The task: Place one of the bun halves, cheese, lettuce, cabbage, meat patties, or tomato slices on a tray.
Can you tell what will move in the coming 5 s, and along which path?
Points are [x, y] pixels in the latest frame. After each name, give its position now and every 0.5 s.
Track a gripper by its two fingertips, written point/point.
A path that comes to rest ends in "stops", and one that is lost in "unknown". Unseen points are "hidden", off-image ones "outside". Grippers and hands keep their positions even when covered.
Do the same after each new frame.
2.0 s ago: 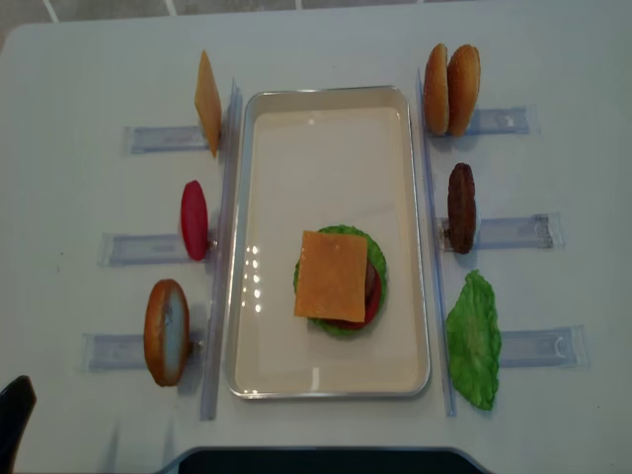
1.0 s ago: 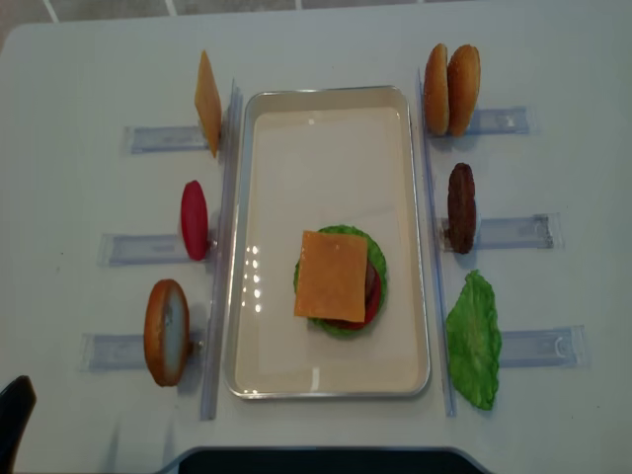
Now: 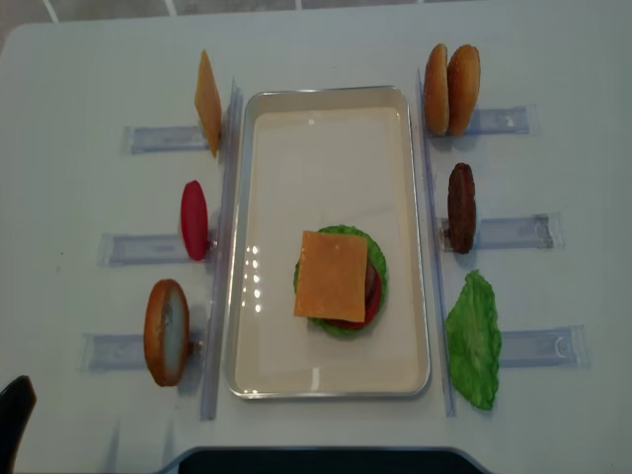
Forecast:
left gripper: [26, 377]/[34, 397] [26, 377]/[33, 397] [23, 377]/[32, 397] [15, 377]/[24, 397] [8, 376]/[17, 397] [1, 376]/[10, 397] outside outside outside outside outside
right gripper: outside outside outside [612, 113]/[630, 116] [584, 65]/[622, 68] [554, 45]/[591, 49] [491, 30]/[527, 35] [431, 29]/[467, 33] [420, 56]/[461, 58] [412, 81]/[457, 78] [409, 95]/[455, 89]

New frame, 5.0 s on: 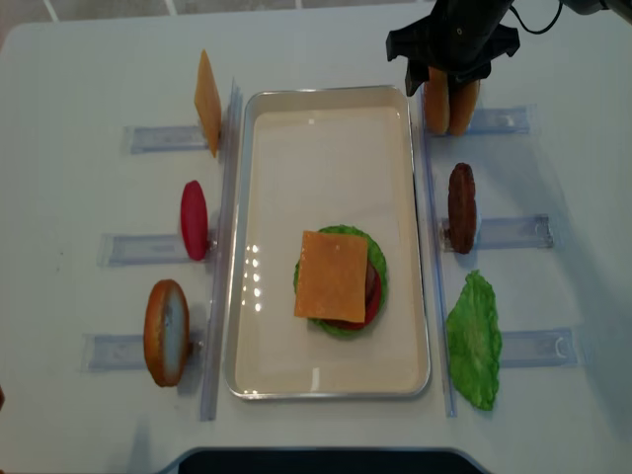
sesame top bun half: [436, 89] [436, 89] [438, 74] [430, 57] [393, 100] [348, 177] [302, 254] [310, 256] [314, 259] [316, 263] [319, 268]
right gripper: [409, 95]/[455, 89] [426, 91]/[450, 88] [429, 73]/[452, 71] [424, 54]/[448, 54] [390, 98]/[415, 101] [349, 173]/[370, 179] [307, 249]/[325, 258] [317, 247]/[335, 260] [322, 248]/[340, 262] [325, 251]/[344, 266] [328, 253]/[348, 270]

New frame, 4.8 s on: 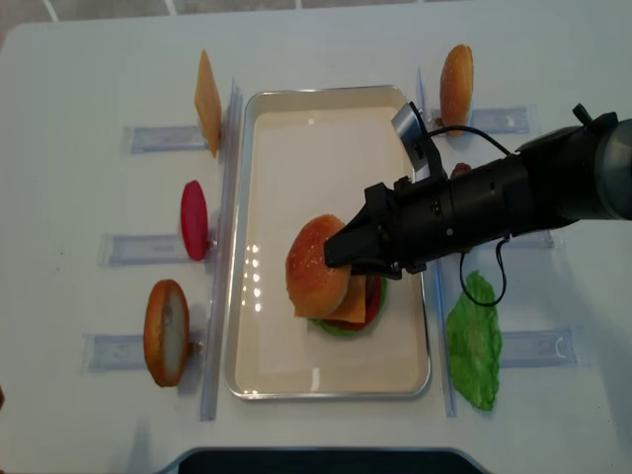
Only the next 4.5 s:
sesame top bun half: [318, 267] [323, 270] [327, 274] stops
right gripper: [327, 254]/[346, 269] [330, 252]/[353, 272] [374, 231]/[395, 248] [476, 200]/[480, 214] outside outside outside outside outside outside

